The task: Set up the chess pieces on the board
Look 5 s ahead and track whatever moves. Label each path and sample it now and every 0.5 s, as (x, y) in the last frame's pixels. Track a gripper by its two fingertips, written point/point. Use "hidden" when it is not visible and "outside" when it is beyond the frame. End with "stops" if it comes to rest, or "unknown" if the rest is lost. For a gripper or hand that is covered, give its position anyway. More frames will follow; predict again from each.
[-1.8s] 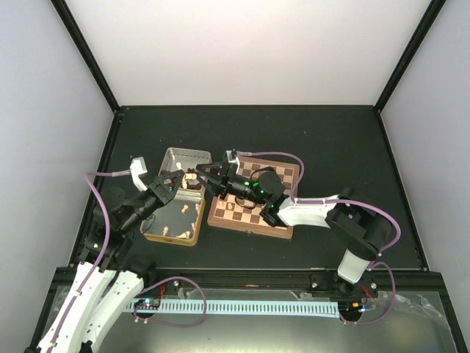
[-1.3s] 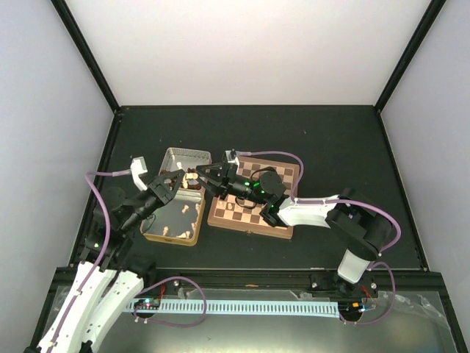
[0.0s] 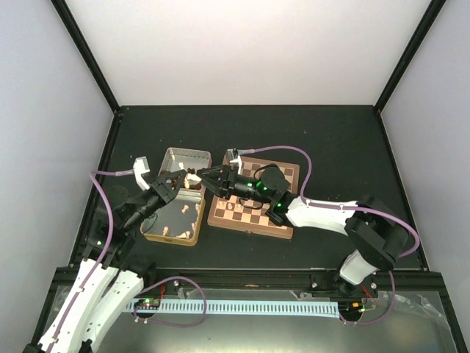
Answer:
light wooden chess piece: (194, 177) (193, 177) (222, 185) hidden hidden hidden hidden (272, 221) stops
tall light wooden chess piece: (187, 182) (187, 182) (178, 177) (178, 179) (181, 180) (183, 181) (184, 181) (190, 181) (194, 178) (181, 179) hidden
left gripper: (184, 171)/(187, 174) (184, 170)/(187, 174) (179, 176)/(183, 179) (179, 182)/(183, 185) (183, 183)/(185, 187) (184, 184)/(187, 188) (185, 184)/(188, 188) (191, 184)/(193, 187) (194, 181)/(197, 184) (181, 180)/(185, 183) (177, 181)/(184, 184)
right gripper: (197, 171)/(201, 181) (197, 174)/(198, 179) (224, 182)/(225, 186) (257, 211)/(261, 217) (266, 222)/(272, 224) (265, 223)/(272, 225) (264, 222)/(273, 223) (251, 205)/(256, 207) (211, 173)/(209, 180) (175, 172)/(181, 179) (171, 176)/(178, 182)

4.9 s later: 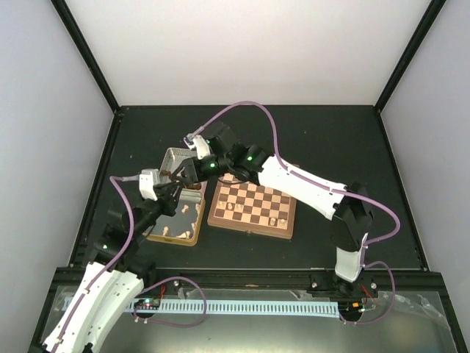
tall light wooden chess piece: hidden hidden (175, 179) (190, 165) (197, 162) (201, 160) (203, 160) (201, 168) (220, 191) (237, 211) hidden
light wooden pawn: hidden hidden hidden hidden hidden hidden hidden (217, 160) (262, 169) hidden hidden
left gripper: (178, 181)/(184, 184) (174, 182)/(184, 186) (170, 183)/(184, 187) (190, 172)/(193, 176) (195, 168)/(198, 172) (198, 166)/(201, 169) (199, 166)/(202, 168) (199, 171)/(202, 175) (218, 191)/(218, 195) (236, 208)/(233, 215) (240, 211)/(235, 218)
right gripper: (171, 176)/(178, 182) (172, 176)/(177, 182) (174, 174)/(178, 181) (195, 154)/(197, 159) (202, 153)/(204, 158) (207, 152)/(209, 156) (208, 152)/(210, 157) (218, 156)/(219, 161) (263, 165)/(265, 173) (292, 190)/(289, 199) (294, 191)/(291, 200)

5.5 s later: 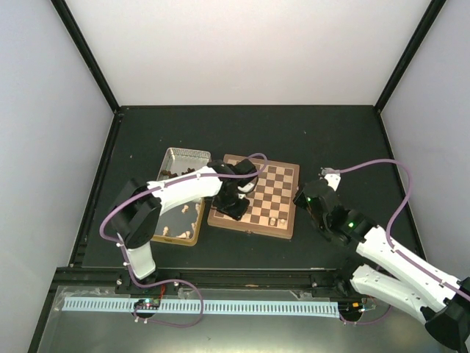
left gripper: (242, 213)/(236, 219) (239, 212)/(234, 218) (240, 213)/(235, 218) (241, 212)/(236, 218) (241, 209)/(237, 216) (238, 196)/(235, 202) (234, 183)/(234, 187) (233, 182)/(233, 187) (232, 182)/(232, 187) stops
right gripper: (297, 193)/(294, 201) (297, 193)/(294, 201) (296, 193)/(293, 201) (293, 191)/(291, 201) (284, 183)/(282, 199) (276, 187)/(276, 200) (268, 192)/(270, 201) (269, 191)/(272, 200) (263, 184)/(265, 192) (261, 184)/(263, 191) (259, 184)/(262, 191)

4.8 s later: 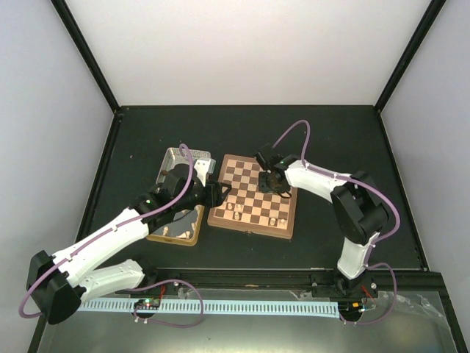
left gripper: (231, 185)/(231, 190) (231, 185)/(231, 190) (231, 186)/(231, 190) (236, 187)/(235, 192) (242, 184)/(244, 189) (241, 178)/(247, 185) (240, 176)/(245, 181) (242, 178)/(246, 181) (242, 186)/(245, 191) (244, 198)/(248, 203) (246, 208)/(252, 212)
right gripper: (260, 185)/(262, 191) (259, 183)/(261, 190) (258, 183)/(260, 190) (252, 180)/(254, 186) (244, 175)/(247, 181) (242, 174)/(246, 181) (241, 173)/(246, 181) (241, 172)/(247, 182) (263, 169)/(268, 180) (287, 175)/(287, 187) (301, 185)/(296, 196)

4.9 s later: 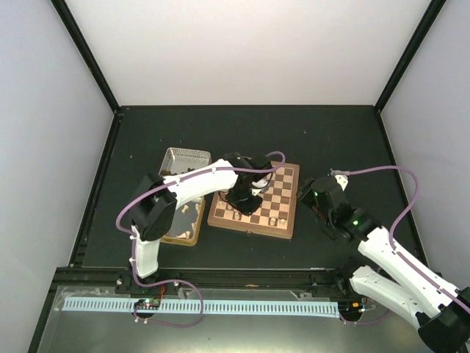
left gripper: (246, 208)/(252, 213) (245, 207)/(251, 211) (245, 207)/(251, 211) (245, 207)/(251, 211) (245, 207)/(251, 211) (244, 207)/(250, 211) (245, 205)/(253, 210) (247, 204)/(255, 208) (245, 205)/(254, 209) (244, 201)/(253, 206) (226, 198)/(234, 202)

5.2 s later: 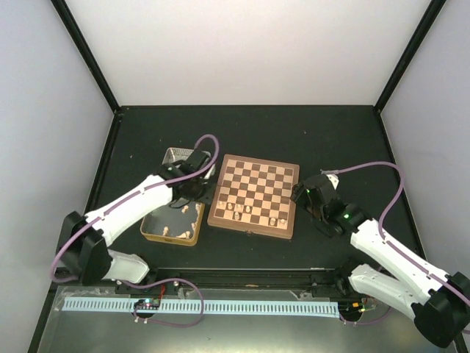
light wooden pawn: (184, 209) (184, 209) (184, 209) (185, 208) (194, 198) (203, 189) (208, 184) (214, 179) (219, 179) (224, 188) (225, 190)
left gripper: (202, 197)/(209, 202) (184, 204)/(193, 205) (183, 208)/(192, 210) (182, 207)/(189, 208) (194, 193)/(197, 196) (204, 180)/(205, 185) (210, 176)/(210, 183) (215, 172)/(214, 180) (220, 171)/(219, 178) (225, 177)/(224, 181) (226, 185)/(225, 189)
right gripper: (295, 186)/(291, 198) (289, 185)/(286, 196) (289, 184)/(286, 196) (287, 184)/(284, 196) (259, 188)/(258, 196) (234, 190)/(235, 195) (229, 186)/(229, 190) (223, 181)/(222, 186) (222, 181)/(220, 186) (226, 188)/(223, 193) (226, 190)/(224, 194)

